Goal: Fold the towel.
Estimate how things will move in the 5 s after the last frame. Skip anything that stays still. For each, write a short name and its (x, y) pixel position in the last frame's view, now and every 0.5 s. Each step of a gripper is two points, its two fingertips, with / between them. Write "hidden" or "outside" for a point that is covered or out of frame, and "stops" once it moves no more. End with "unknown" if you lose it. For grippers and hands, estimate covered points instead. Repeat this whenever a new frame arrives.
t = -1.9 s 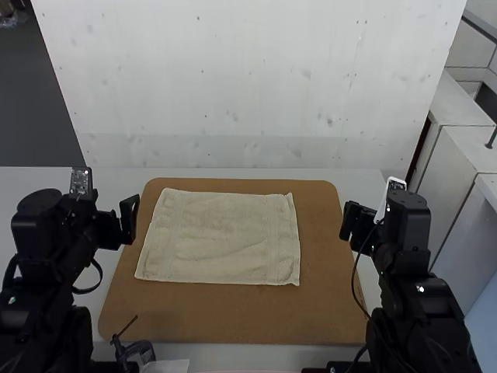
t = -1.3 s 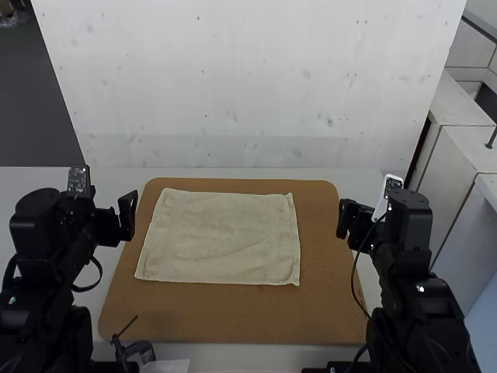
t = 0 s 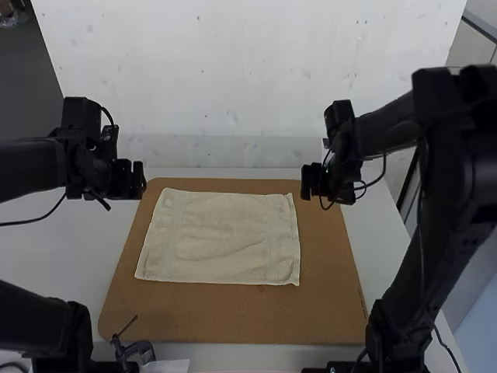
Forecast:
beige towel: (221, 237) (221, 237) (220, 237) (220, 238) (220, 238) (220, 238) (227, 232) (238, 202) (238, 212) (238, 230) (238, 233)
left gripper: (109, 186)/(144, 186) (109, 185)/(145, 186) (115, 189)/(148, 190) (133, 190)/(162, 191) (146, 197)/(170, 199) (161, 199)/(169, 200) (170, 185)/(174, 185) (171, 159)/(175, 159) (169, 181)/(174, 181) (165, 213)/(169, 214) (163, 223)/(168, 224)
right gripper: (304, 199)/(338, 203) (284, 200)/(310, 199) (278, 205)/(297, 204) (280, 205)/(288, 205) (280, 205)/(284, 205) (280, 205)/(285, 205) (287, 197)/(292, 197) (295, 161)/(300, 162) (302, 184)/(307, 184) (307, 220)/(311, 221) (308, 227)/(312, 227)

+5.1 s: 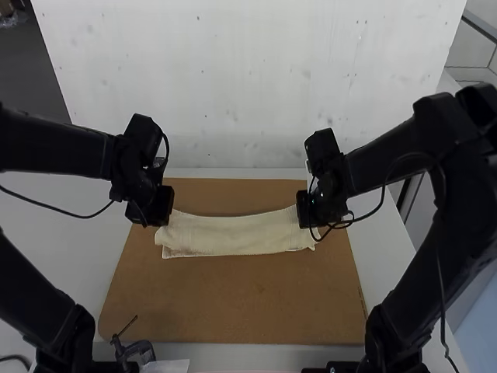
beige towel: (238, 233) (240, 232) (241, 236) (241, 236) (244, 237) (266, 234) (288, 230) (278, 228) (267, 226) (261, 226) (260, 227)
left gripper: (163, 224)/(168, 225) (169, 221)/(174, 221) (143, 199)/(174, 200) (132, 166)/(166, 167) (130, 171)/(164, 172) (128, 174)/(163, 175) (126, 177)/(161, 178) (122, 179)/(157, 180) (117, 181)/(153, 182) (114, 184)/(150, 185) (112, 188)/(148, 188)
right gripper: (308, 226)/(312, 227) (305, 222)/(310, 223) (297, 227)/(327, 228) (299, 233)/(324, 236) (308, 232)/(315, 233) (331, 230)/(337, 231) (343, 224)/(348, 225) (302, 216)/(308, 216) (262, 208)/(267, 208) (245, 208)/(249, 207) (242, 212)/(246, 211)

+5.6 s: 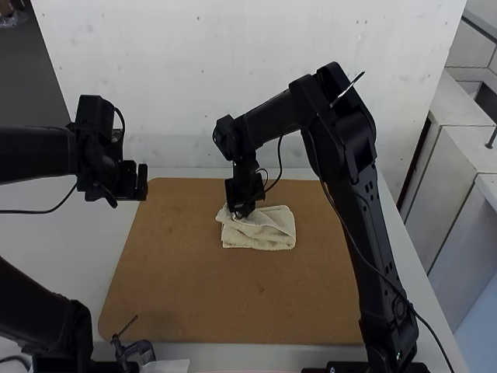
left gripper: (109, 192)/(145, 193) (107, 191)/(144, 192) (108, 190)/(144, 191) (106, 190)/(142, 190) (101, 173)/(141, 173) (97, 179)/(139, 177) (92, 174)/(137, 173) (85, 170)/(131, 170) (74, 171)/(121, 170) (67, 179)/(114, 177) (70, 186)/(116, 187)
right gripper: (238, 218)/(243, 217) (222, 228)/(227, 227) (221, 232)/(228, 230) (229, 165)/(264, 162) (299, 162)/(335, 169) (335, 177)/(374, 189) (358, 178)/(398, 192) (361, 178)/(402, 194) (362, 177)/(403, 195) (360, 182)/(401, 198) (357, 188)/(398, 202)

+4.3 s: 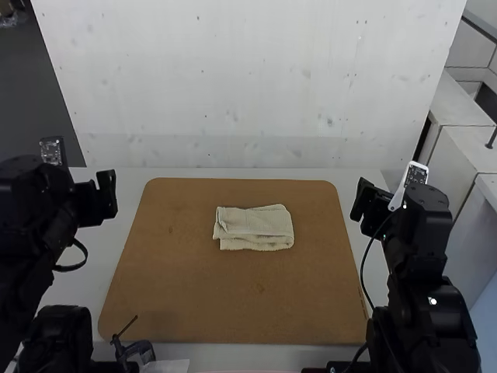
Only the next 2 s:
left gripper: (65, 174)/(113, 171) (69, 186)/(115, 186) (71, 186)/(117, 188) stops
right gripper: (361, 180)/(402, 197) (358, 186)/(399, 200) (356, 191)/(397, 203) (354, 196)/(396, 206) (353, 199)/(394, 208)

